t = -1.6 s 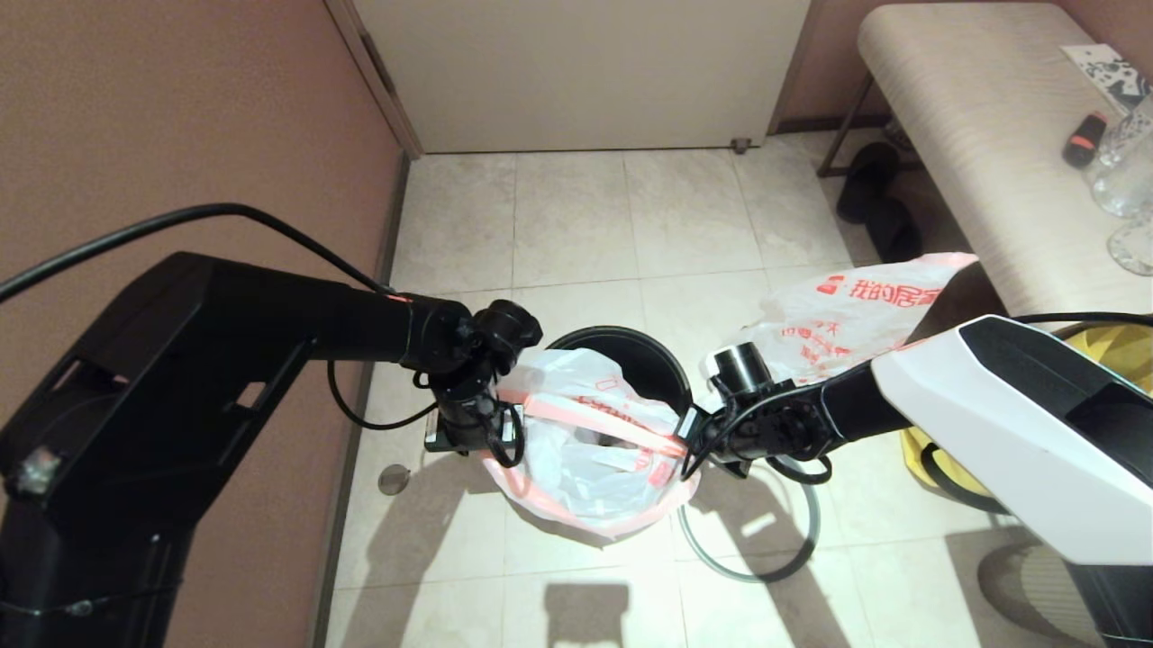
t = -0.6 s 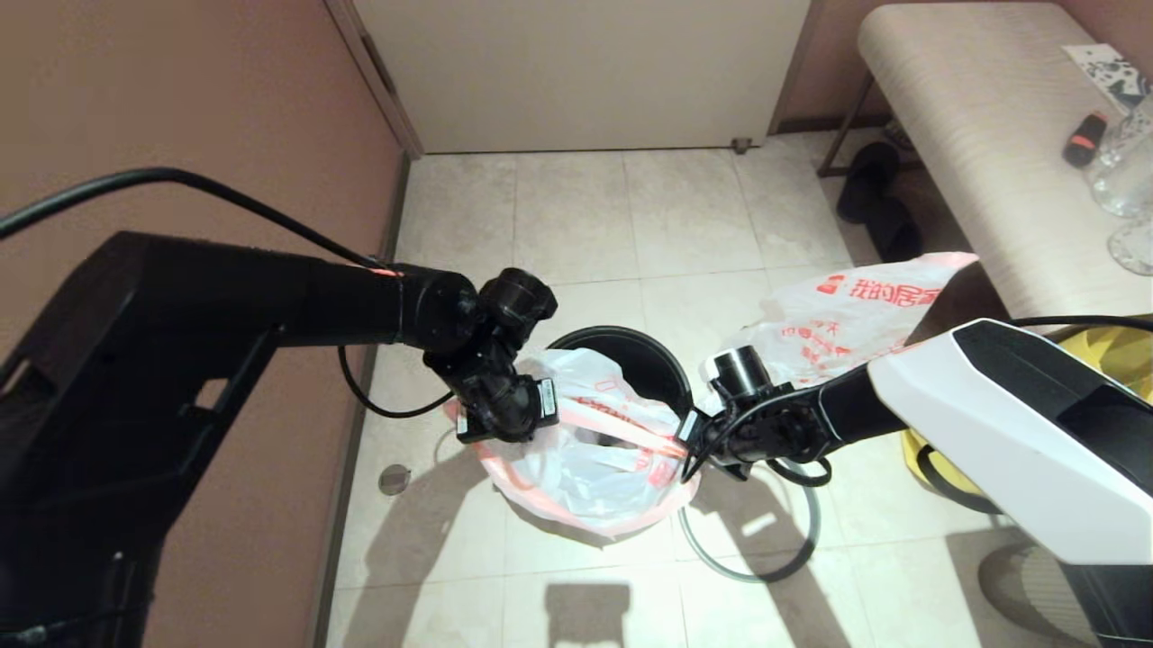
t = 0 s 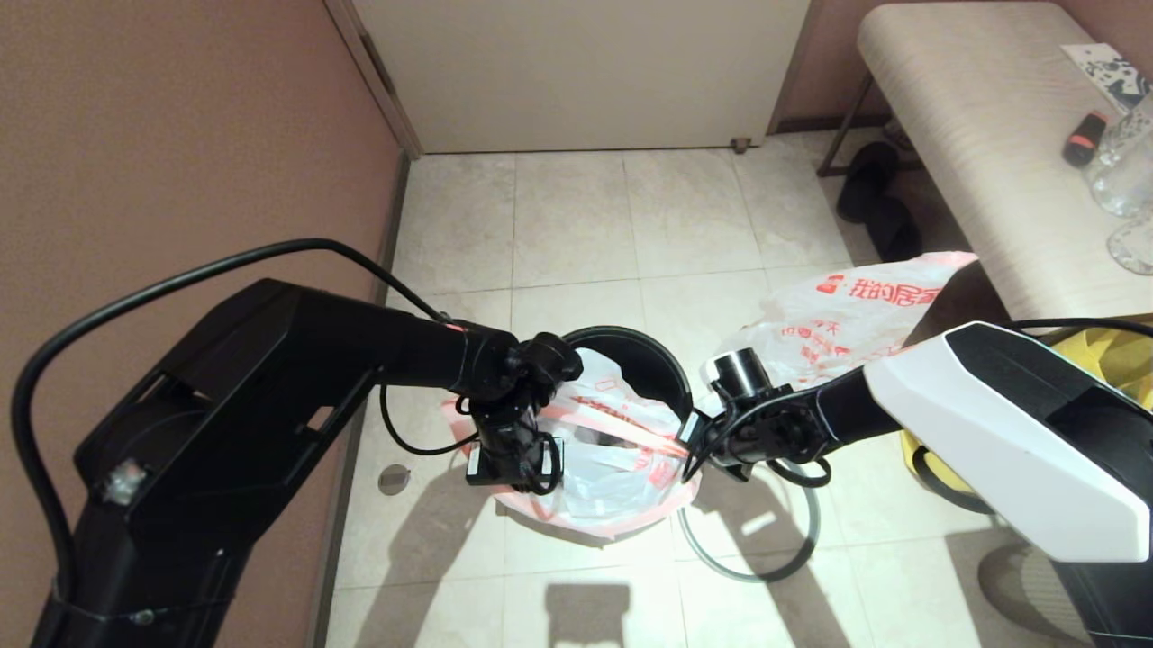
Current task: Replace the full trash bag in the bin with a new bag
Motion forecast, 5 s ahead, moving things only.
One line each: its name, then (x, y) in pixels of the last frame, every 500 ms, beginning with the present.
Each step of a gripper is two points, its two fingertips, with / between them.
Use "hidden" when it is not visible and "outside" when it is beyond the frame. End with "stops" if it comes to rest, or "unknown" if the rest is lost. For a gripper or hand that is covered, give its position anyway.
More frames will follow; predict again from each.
white trash bag with red print: (584, 446) (582, 446) (580, 445) (580, 445) (580, 443) (581, 443) (588, 444) (594, 443) (599, 442) (600, 434) (600, 425)
robot's left gripper: (520, 486)/(521, 486) (497, 498)/(498, 498) (513, 465)/(514, 465) (525, 460)/(526, 460) (527, 457)/(528, 457) (507, 453)/(545, 445) (517, 457)/(564, 445) (536, 459)/(545, 456) (534, 444)/(543, 441) (531, 434)/(540, 431) (529, 430)/(537, 427)
robot's right gripper: (688, 448)/(689, 449) (701, 444)/(702, 445) (703, 444)/(704, 445) (702, 443)/(703, 444) (702, 443)/(703, 444) (702, 444)/(703, 445) (703, 443)/(704, 444) (711, 431)/(712, 432) (720, 427)/(721, 427) (717, 462)/(719, 462) (693, 504)/(694, 504)

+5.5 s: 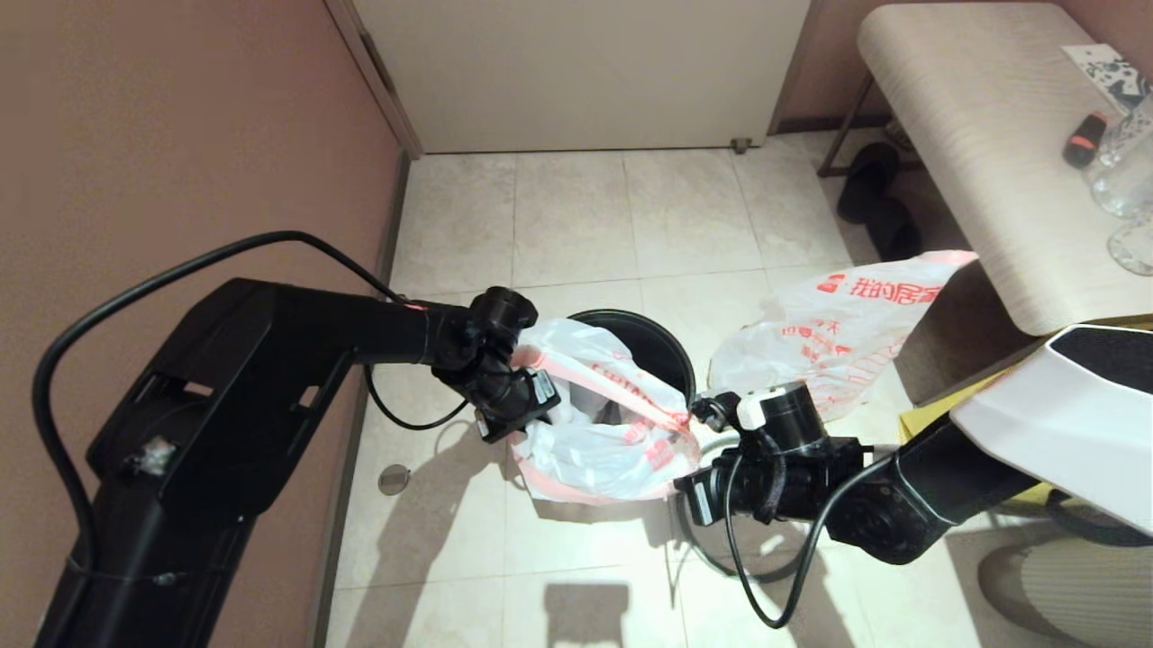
robot's left gripper: (538, 428)/(546, 424) (540, 432)/(547, 428) (540, 439)/(548, 435) (541, 438)/(548, 434) (542, 436)/(550, 432) (547, 436)/(555, 432) (553, 437)/(561, 432) (554, 441)/(562, 436) (554, 444)/(562, 439) (554, 449)/(562, 445) (554, 457)/(562, 453)
robot's right gripper: (677, 481)/(678, 480) (682, 447)/(683, 446) (704, 410)/(705, 409) (712, 430)/(713, 430) (683, 442)/(684, 441) (666, 452)/(667, 451) (688, 406)/(689, 406) (700, 384)/(702, 384) (706, 363)/(707, 363) (708, 355)/(709, 355) (695, 345)/(696, 345)

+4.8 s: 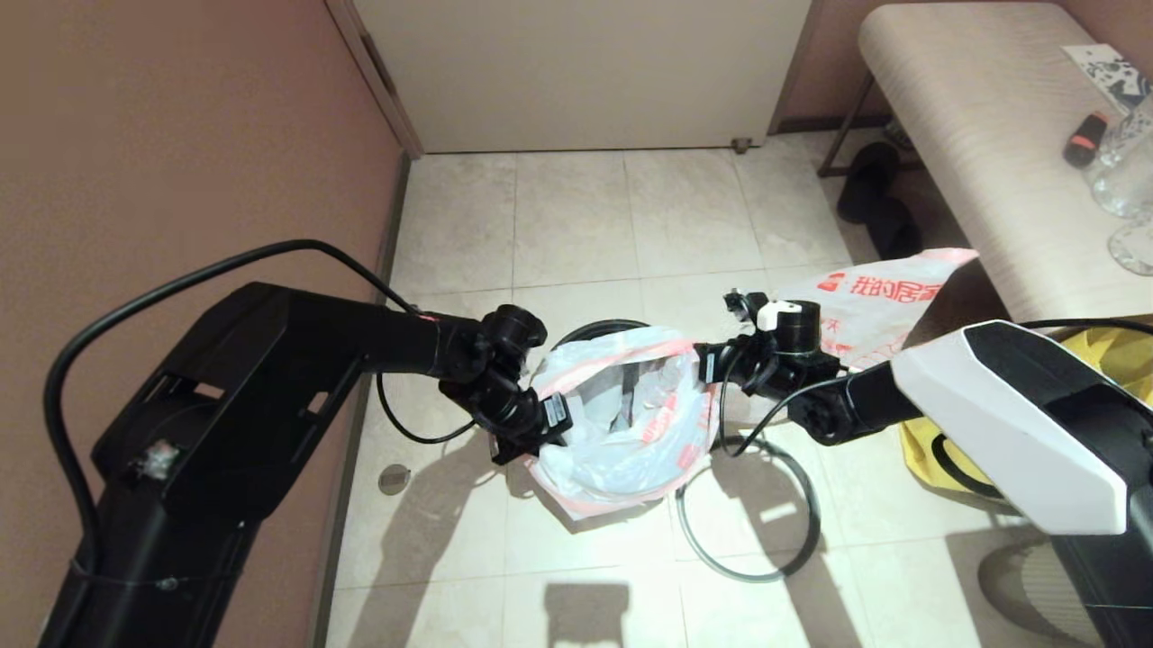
white trash bag with red print: (620, 419) (623, 424) (627, 428) (628, 430) (630, 432) (632, 435) (636, 440) (634, 456) (632, 466) stops
dark round trash bin: (618, 405) (621, 410) (623, 414) (623, 415) (625, 419) (628, 424) (632, 432) (636, 453) (643, 466) stops
robot's left gripper: (555, 455)/(563, 451) (554, 459)/(562, 455) (555, 460)/(563, 456) (555, 462)/(564, 458) (557, 462)/(564, 458) (559, 464)/(566, 460) (569, 474)/(577, 470) (557, 491)/(565, 489) (559, 489)/(567, 487) (561, 474)/(569, 474) (565, 466)/(573, 466)
robot's right gripper: (698, 344)/(699, 344) (689, 342)/(691, 342) (706, 357)/(706, 357) (685, 380)/(686, 380) (662, 359)/(663, 358) (661, 333)/(662, 333) (650, 331)/(651, 331) (656, 343)/(657, 343) (647, 356)/(648, 356) stops

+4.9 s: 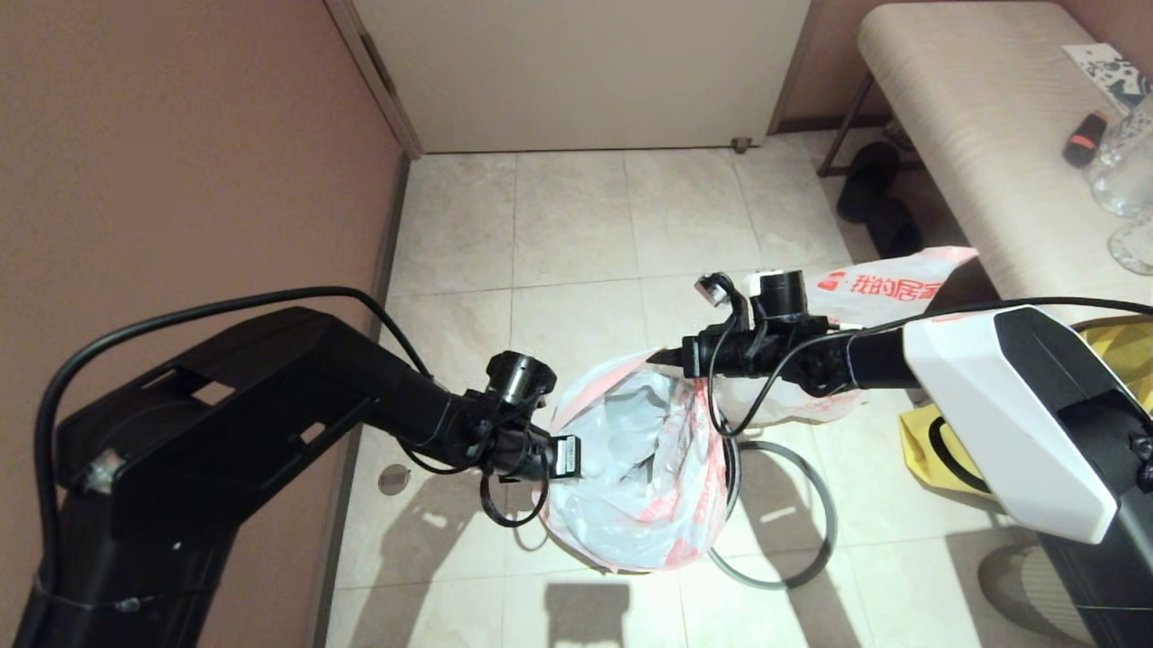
white trash bag with red print: (638, 466) (637, 471) (630, 464) (617, 443) (604, 419) (595, 378) (593, 353) (598, 361) (607, 372) (622, 384) (611, 377)
dark round trash bin: (649, 472) (651, 477) (644, 478) (627, 465) (611, 439) (599, 394) (596, 366) (599, 373) (605, 384) stops
robot's left gripper: (563, 469)/(571, 468) (572, 463)/(580, 463) (559, 431)/(566, 429) (544, 409)/(551, 406) (529, 384)/(536, 381) (523, 377)/(529, 374) (524, 381)/(530, 378) (522, 378)/(528, 375) (531, 373)/(538, 371) (545, 380)/(552, 378) (534, 381)/(541, 378)
robot's right gripper: (645, 356)/(646, 356) (649, 352)/(649, 352) (656, 376)/(657, 376) (659, 397)/(660, 396) (658, 405)/(659, 405) (651, 423)/(652, 423) (672, 374)/(673, 374) (690, 322)/(691, 322) (685, 323)/(686, 323) (707, 345)/(708, 344) (705, 352)/(707, 350)

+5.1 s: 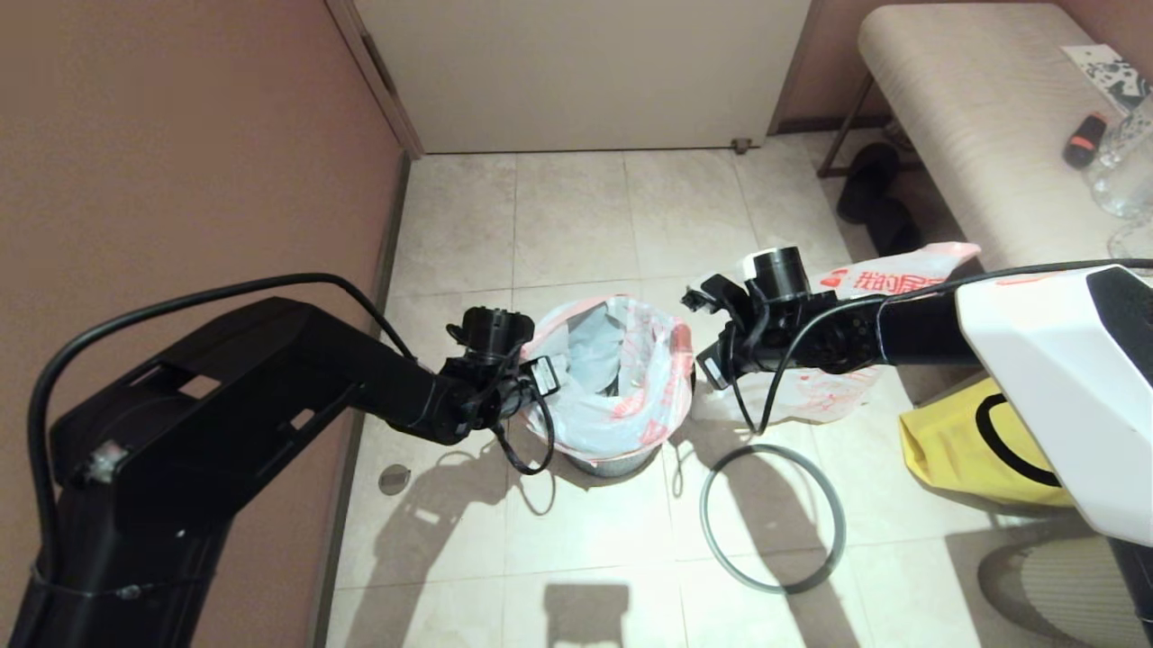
robot's left gripper: (532, 380)/(538, 378) (529, 381)/(536, 379) (530, 383)/(537, 381) (529, 383)/(536, 380) (529, 383)/(536, 381) (525, 382)/(531, 380) (520, 380)/(526, 378) (516, 376)/(523, 374) (515, 374)/(521, 372) (500, 373)/(536, 358) (485, 337)/(535, 315)
robot's right gripper: (703, 353)/(709, 349) (680, 366)/(714, 342) (658, 374)/(705, 344) (674, 366)/(676, 364) (684, 350)/(685, 350) (697, 349)/(698, 348) (696, 375)/(697, 375) (692, 397)/(692, 396) (703, 358)/(704, 357) (722, 318)/(723, 318) (722, 315)/(723, 314)

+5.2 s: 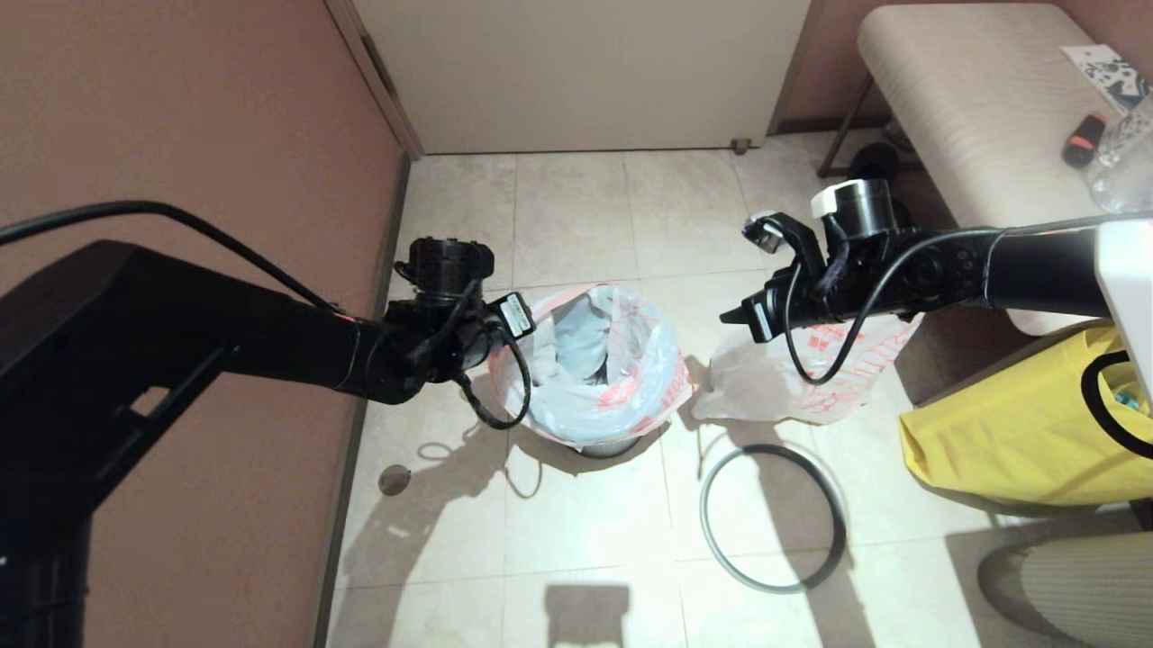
white trash bag with red print: (591, 365) (591, 367) (584, 373) (576, 380) (568, 387) (577, 394) (584, 402) stops
dark round trash bin: (596, 374) (596, 374) (590, 379) (581, 385) (573, 391) (580, 399) (586, 407) stops
robot's left gripper: (489, 329)/(525, 313) (530, 318)/(531, 318) (526, 329)/(527, 328) (523, 307)/(524, 307) (518, 304)/(520, 304) (510, 328)/(510, 327) (499, 361)/(500, 361) (489, 327)/(490, 327) (474, 364)/(475, 364) (473, 381)/(474, 380) (508, 354)/(509, 354)

